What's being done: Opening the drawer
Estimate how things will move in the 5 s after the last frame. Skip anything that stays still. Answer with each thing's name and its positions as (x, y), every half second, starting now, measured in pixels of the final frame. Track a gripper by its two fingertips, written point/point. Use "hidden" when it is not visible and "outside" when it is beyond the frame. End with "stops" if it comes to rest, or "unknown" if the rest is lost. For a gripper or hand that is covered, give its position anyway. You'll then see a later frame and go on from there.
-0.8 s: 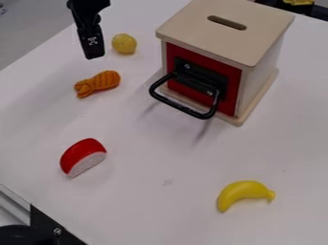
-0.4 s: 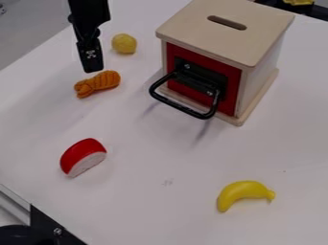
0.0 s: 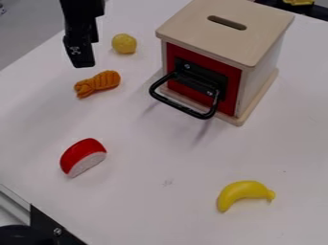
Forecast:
red-fronted wooden drawer with black handle: (199, 83) (199, 83) (199, 83) (199, 83) (199, 83) (199, 83) (199, 83) (196, 87) (193, 91) (188, 96) (184, 102)
black robot gripper: (84, 66)/(90, 41) (85, 86)/(101, 58) (107, 102)/(127, 74) (133, 117)/(155, 91) (151, 122)/(173, 96) (165, 119)/(178, 103) (170, 116)/(176, 107) (162, 122)/(169, 114) (154, 129)/(162, 120) (144, 141)/(152, 131) (134, 147)/(143, 137)

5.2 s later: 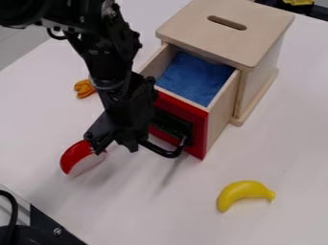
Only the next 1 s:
black robot gripper: (130, 149)/(140, 139) (122, 153)/(146, 134) (118, 143)/(147, 119)

